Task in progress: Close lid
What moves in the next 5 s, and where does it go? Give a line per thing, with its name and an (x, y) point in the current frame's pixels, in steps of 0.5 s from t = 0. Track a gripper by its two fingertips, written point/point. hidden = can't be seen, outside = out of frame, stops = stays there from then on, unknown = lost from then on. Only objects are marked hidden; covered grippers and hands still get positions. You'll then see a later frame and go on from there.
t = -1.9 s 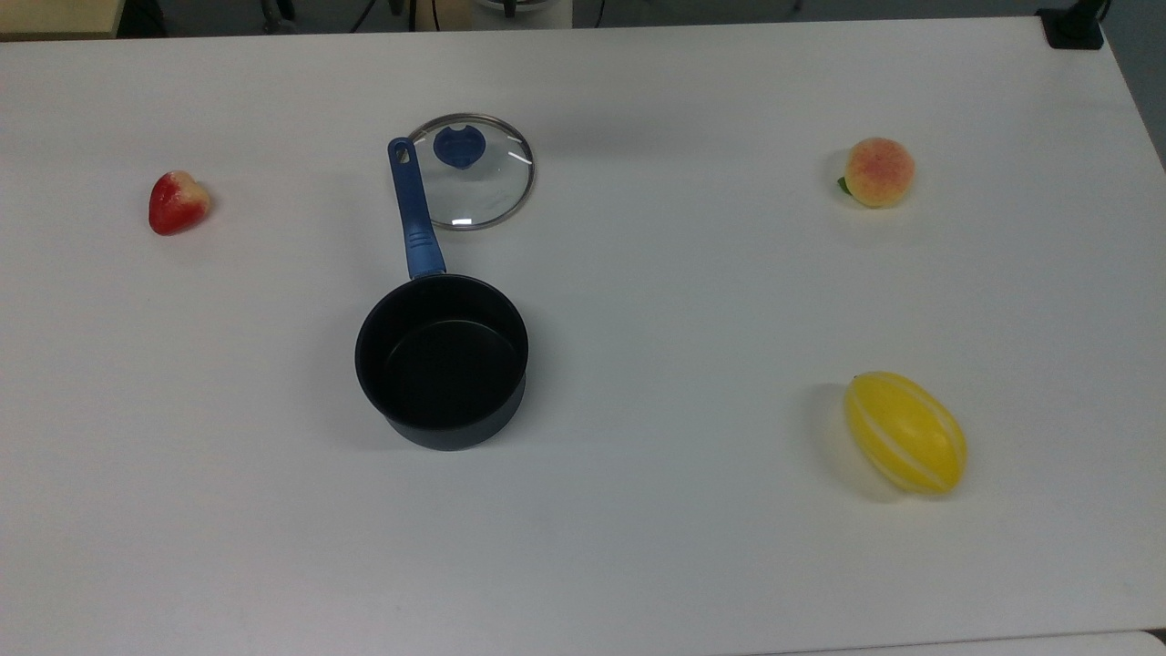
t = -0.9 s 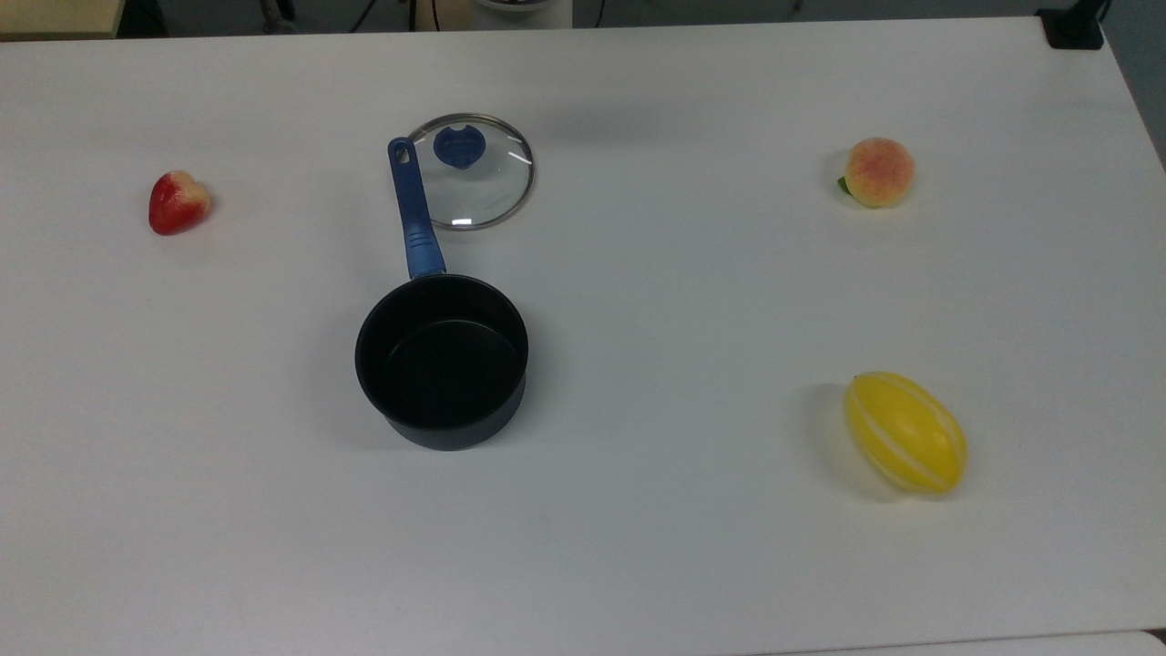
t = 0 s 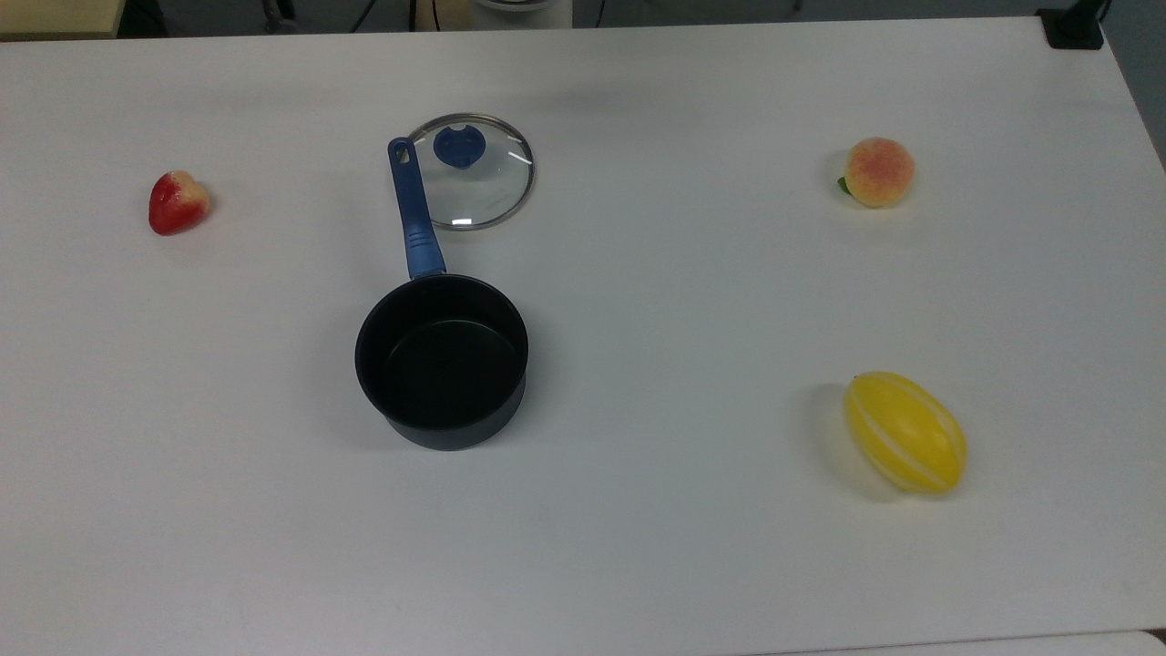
glass pot lid with blue knob: (468, 171) (468, 171) (468, 171) (468, 171) (468, 171) (468, 171) (468, 171) (466, 171) (476, 167) (484, 161) (498, 157)
gripper: outside (440, 18)/(524, 5) (447, 62)/(527, 52) (438, 102)/(516, 101) (428, 120)/(504, 122) (423, 127)/(496, 129) (426, 141)/(490, 144) (433, 146)/(482, 148) (441, 143)/(490, 144) (456, 136)/(505, 136) (462, 131)/(512, 131)

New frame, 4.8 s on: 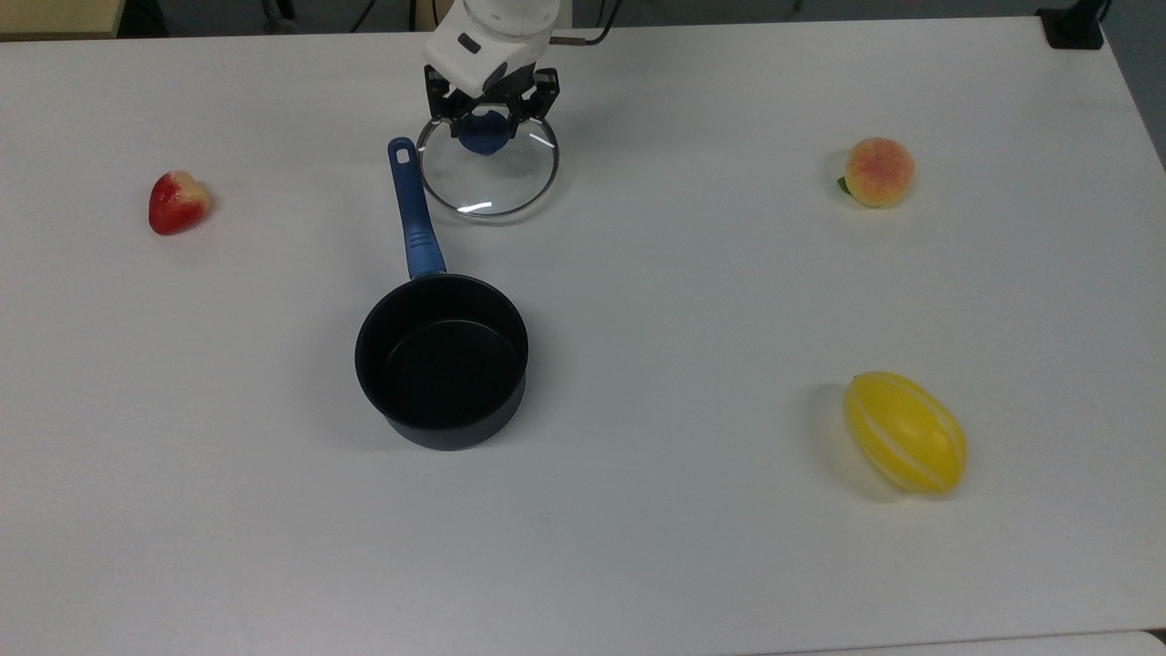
glass pot lid with blue knob: (488, 159) (509, 155) (546, 143) (542, 172) (481, 235) (428, 279) (429, 312) (432, 330) (437, 340) stops
gripper: (457, 132)/(507, 133) (479, 127)/(531, 126) (511, 110)/(568, 108) (506, 132)/(567, 131) (441, 196)/(505, 198) (384, 238)/(448, 241) (387, 277)/(450, 279) (389, 296)/(452, 297) (396, 303)/(458, 304) stops

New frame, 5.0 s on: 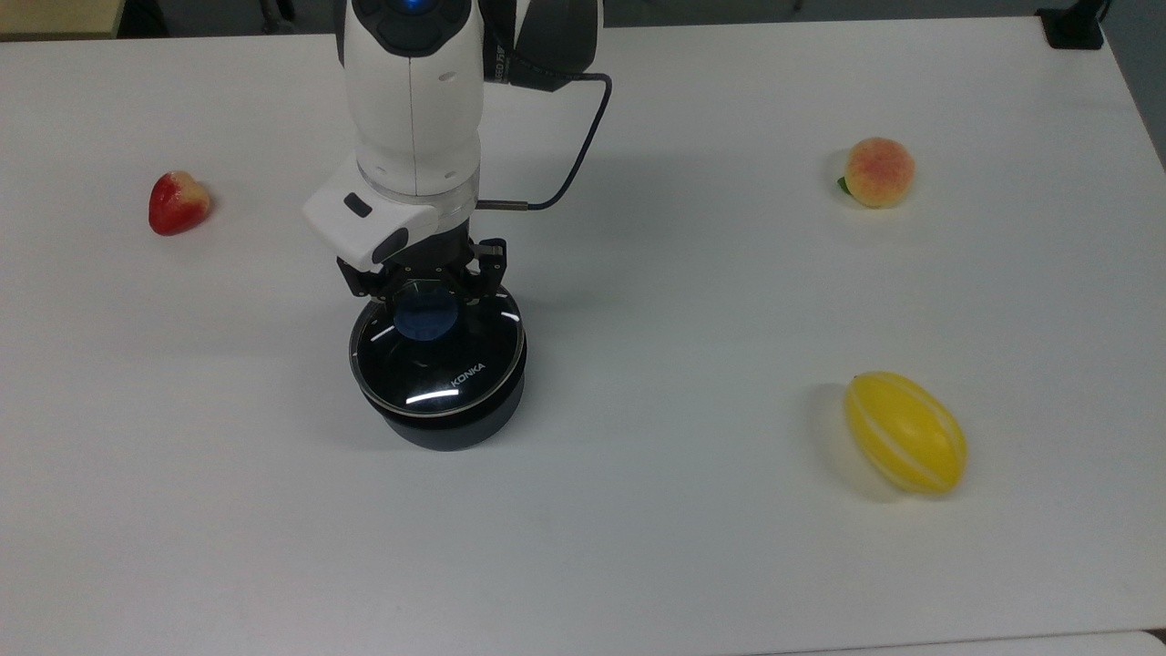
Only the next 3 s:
gripper: (396, 311)/(458, 312) (382, 309)/(466, 310) (369, 293)/(465, 300) (372, 97)/(471, 125) outside/(494, 20) (403, 36)/(504, 42) unknown

